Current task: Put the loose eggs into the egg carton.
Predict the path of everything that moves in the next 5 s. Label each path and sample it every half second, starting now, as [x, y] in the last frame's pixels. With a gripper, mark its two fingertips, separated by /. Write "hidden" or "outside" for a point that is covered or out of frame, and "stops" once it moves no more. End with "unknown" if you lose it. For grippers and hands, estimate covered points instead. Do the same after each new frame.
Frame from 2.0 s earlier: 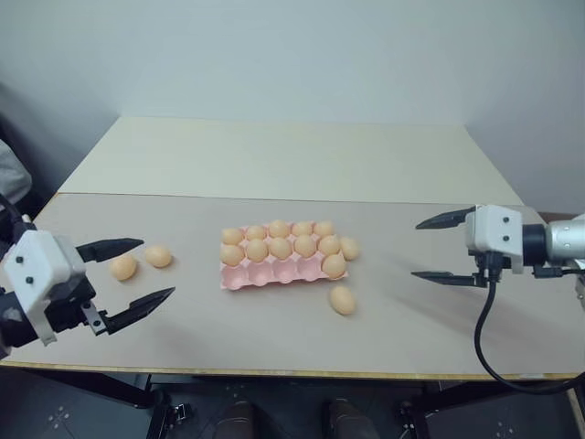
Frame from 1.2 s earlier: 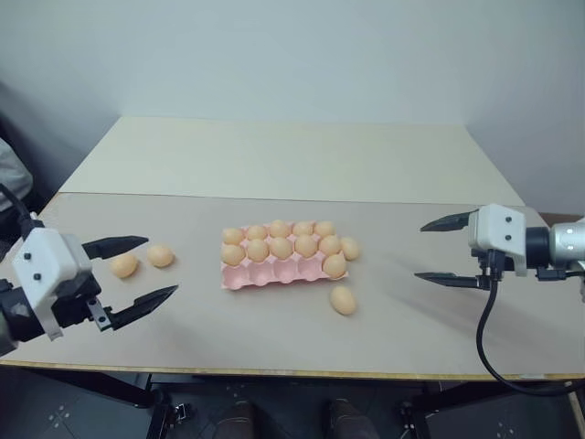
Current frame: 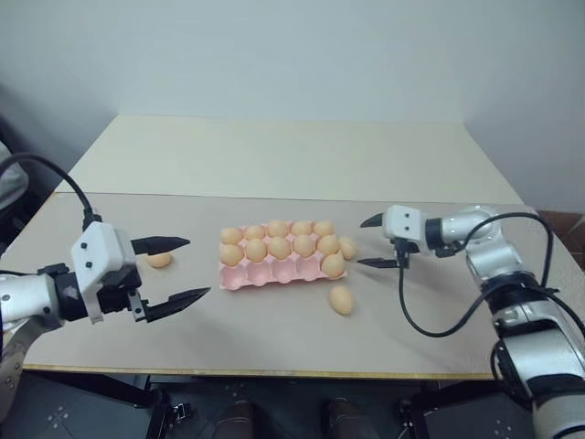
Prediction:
brown egg: [347, 248] [347, 248] [353, 244] [339, 242] [315, 252] [313, 268] stops
left gripper: [190, 241]/[211, 288] [191, 247]/[211, 293] [188, 245]/[209, 293] [185, 250]/[203, 300] [180, 255]/[195, 310] [177, 257]/[193, 312] [174, 258]/[189, 312] [175, 254]/[189, 307] [177, 257]/[191, 310] stops
right gripper: [359, 227]/[356, 262] [342, 231]/[343, 264] [347, 233]/[346, 253] [334, 229]/[333, 252] [312, 236]/[309, 263] [314, 238]/[310, 276] [409, 268]/[403, 311] [423, 273]/[414, 316] [372, 277]/[360, 316] [342, 280]/[328, 313] [341, 275]/[330, 299]

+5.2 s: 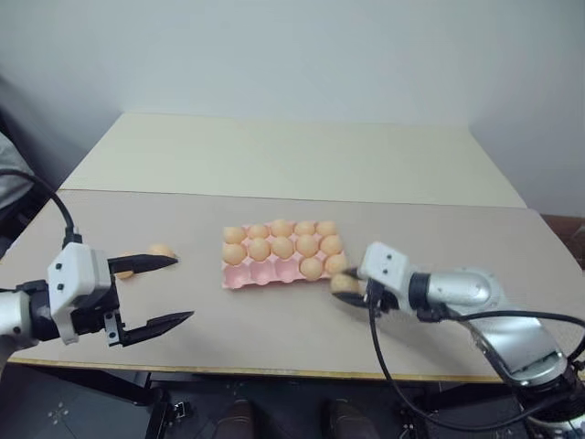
brown egg: [345, 286] [295, 261] [287, 268] stops
brown egg: [123, 266] [123, 266] [123, 266] [123, 266] [123, 266] [123, 266] [123, 266] [122, 266] [154, 252] [227, 240] [262, 263]
left gripper: [178, 261]/[195, 312] [162, 273]/[183, 319] [151, 281]/[174, 327] [98, 278]/[135, 313] [51, 271]/[101, 291] [57, 261]/[106, 270] [96, 257]/[136, 264] [110, 258]/[145, 266] [144, 245]/[171, 256] [223, 230]/[244, 250] [264, 243]/[274, 269]
right gripper: [340, 273]/[331, 294] [289, 243]/[282, 268] [282, 238]/[270, 273] [329, 253]/[326, 296] [363, 265]/[366, 311] [366, 266]/[367, 312] [374, 267]/[371, 312] [380, 266]/[375, 309] [383, 266]/[377, 309] [390, 267]/[381, 311] [399, 267]/[385, 310]

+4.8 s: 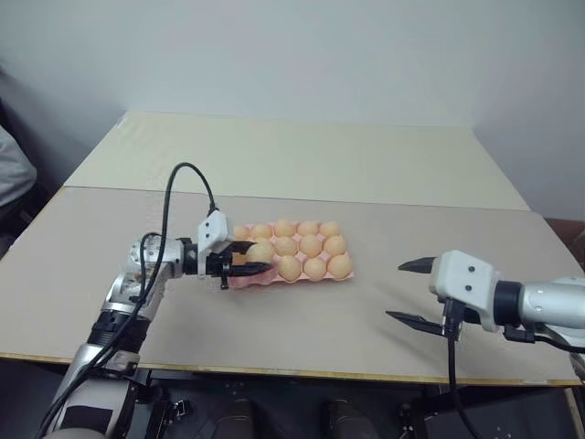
brown egg: [261, 255] [263, 271] stops
brown egg: hidden hidden [161, 254] [161, 254] [161, 254] [161, 254] [161, 254] [161, 254] [162, 252] [207, 247] [233, 264]
left gripper: [258, 243]/[273, 266] [250, 243]/[259, 273] [154, 244]/[175, 273] [61, 275]/[96, 296] [57, 283]/[94, 302] [98, 255]/[133, 267] [142, 234]/[172, 245] [156, 238]/[184, 248] [156, 241]/[182, 249] [218, 232]/[233, 252] [240, 239]/[252, 268]
right gripper: [398, 268]/[385, 312] [399, 264]/[385, 306] [395, 259]/[383, 301] [382, 256]/[376, 298] [379, 254]/[375, 296] [378, 251]/[373, 293] [392, 256]/[383, 298] [396, 257]/[386, 299] [396, 255]/[385, 297] [399, 254]/[387, 296] [403, 254]/[388, 297]

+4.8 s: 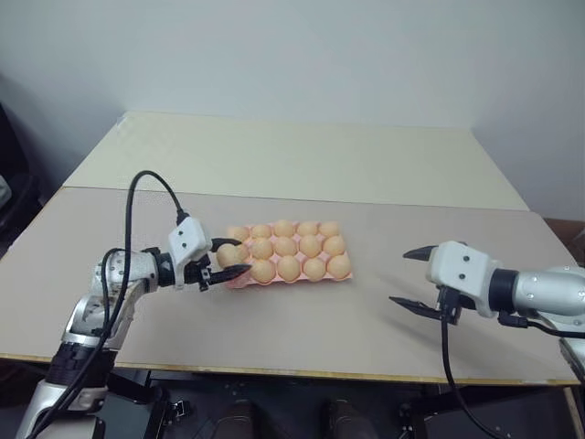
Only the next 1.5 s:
brown egg: [229, 257] [238, 273] stops
left gripper: [242, 242]/[252, 266] [237, 235]/[250, 270] [166, 240]/[187, 278] [120, 251]/[147, 294]
right gripper: [402, 255]/[388, 297] [403, 253]/[388, 295] [407, 254]/[394, 296] [433, 257]/[427, 303]

